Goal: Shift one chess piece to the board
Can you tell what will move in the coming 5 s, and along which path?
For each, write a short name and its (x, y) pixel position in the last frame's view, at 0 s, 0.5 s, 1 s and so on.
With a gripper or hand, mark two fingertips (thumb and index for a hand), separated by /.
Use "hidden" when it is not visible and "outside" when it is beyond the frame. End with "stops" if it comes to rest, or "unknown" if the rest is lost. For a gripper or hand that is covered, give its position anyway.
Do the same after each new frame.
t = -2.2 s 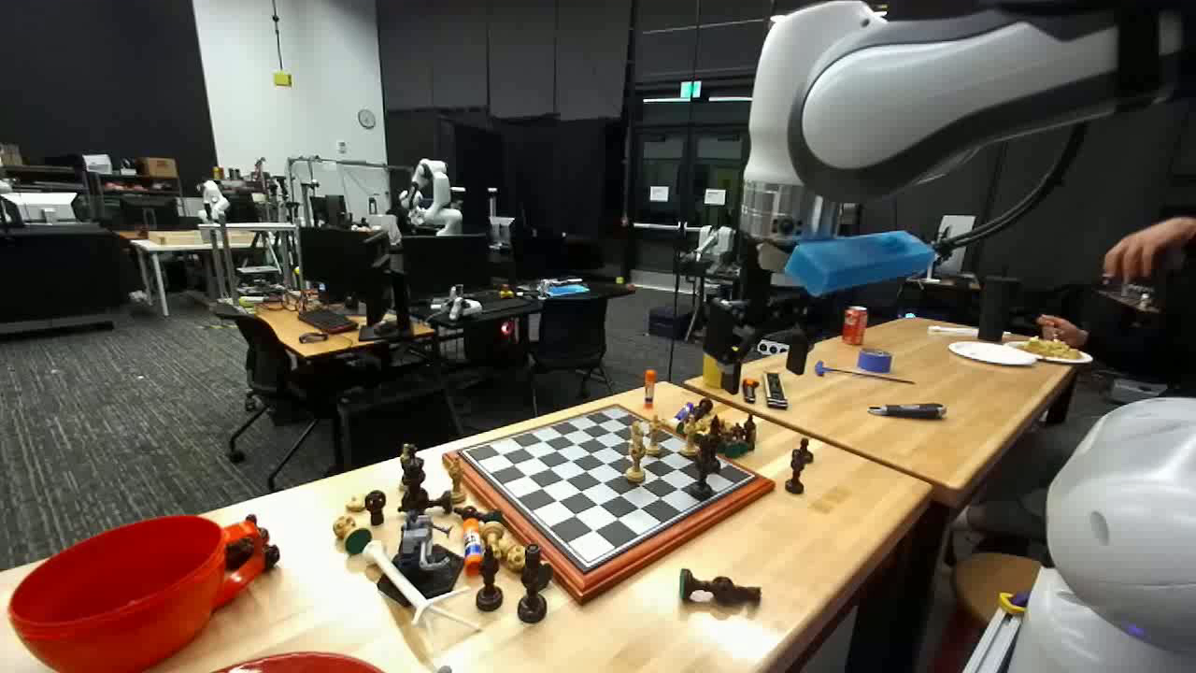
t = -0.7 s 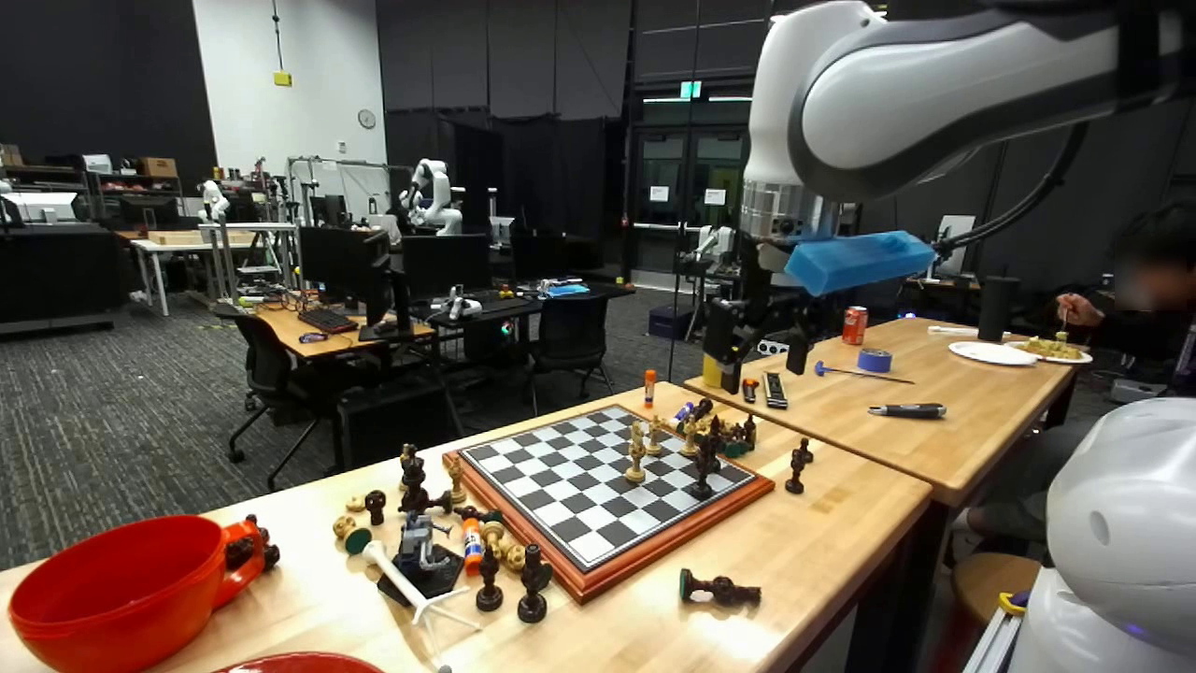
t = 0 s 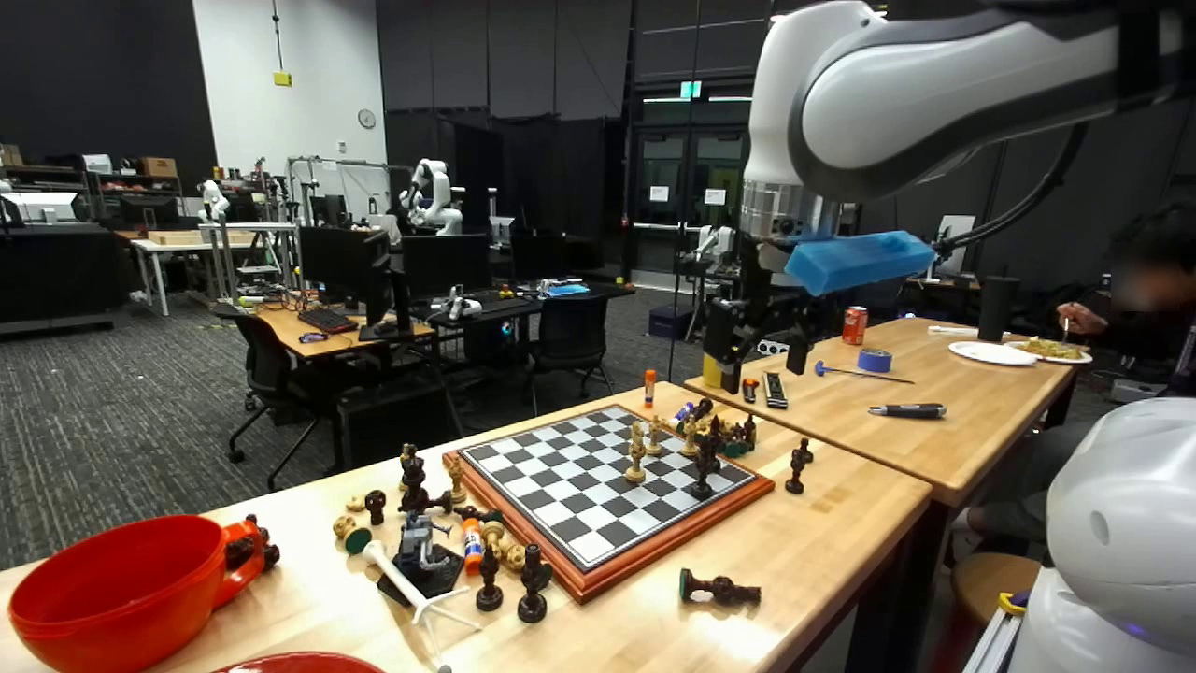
hand on the left: (1065, 312)/(1060, 310) (1062, 305)/(1056, 303) (1052, 312)/(1046, 312) (1045, 321)/(1040, 319) (1043, 320)/(1037, 318) stops
gripper: (789, 375)/(729, 393) (789, 375)/(730, 393) (787, 351)/(729, 363) (774, 326)/(719, 334) (760, 320)/(708, 326) (758, 317)/(706, 322) (776, 313)/(726, 316) (792, 337)/(744, 342) (791, 344)/(744, 350) (789, 366)/(742, 372) (788, 386)/(742, 394)

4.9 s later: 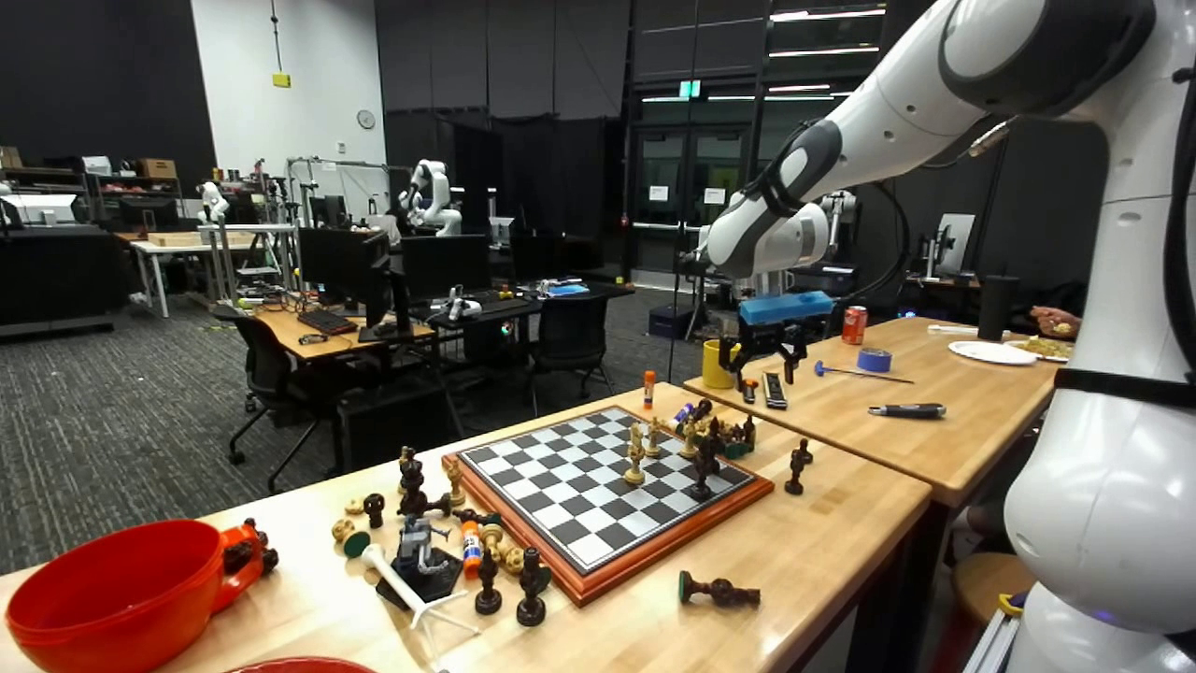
dark chess pawn: (749, 432) (749, 432) (749, 432) (749, 432) (749, 432) (752, 434) (747, 425) (738, 409) (729, 393) (724, 394) (684, 390)
gripper: (788, 384)/(742, 391) (793, 396)/(747, 404) (795, 407)/(750, 416) (787, 408)/(743, 418) (780, 407)/(736, 417) (771, 421)/(747, 427) (766, 426)/(755, 429) (761, 409)/(751, 411) (735, 379)/(724, 381) (736, 386)/(726, 387) (691, 381)/(681, 383)

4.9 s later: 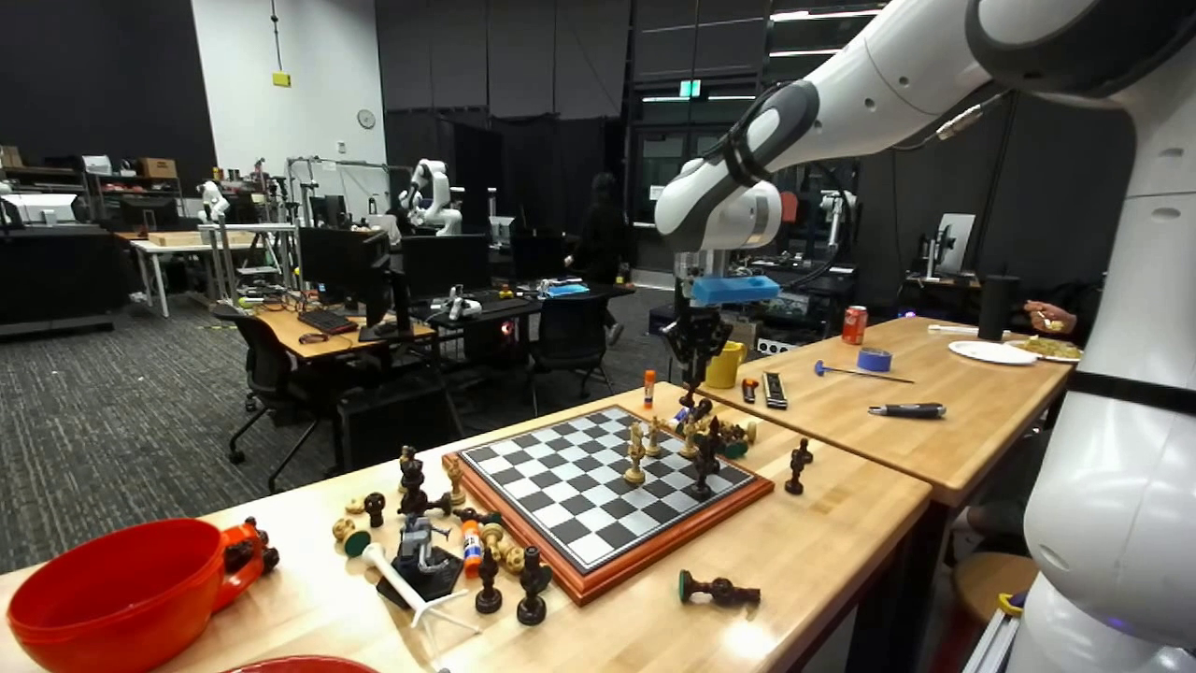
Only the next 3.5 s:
dark chess pawn: (690, 391) (646, 385) (637, 394) (647, 408) stops
gripper: (699, 382)/(688, 384) (654, 375)/(643, 377) (645, 385)/(634, 386) (655, 399)/(644, 402) (666, 401)/(645, 406) (681, 385)/(639, 395) (709, 341)/(673, 350) unknown

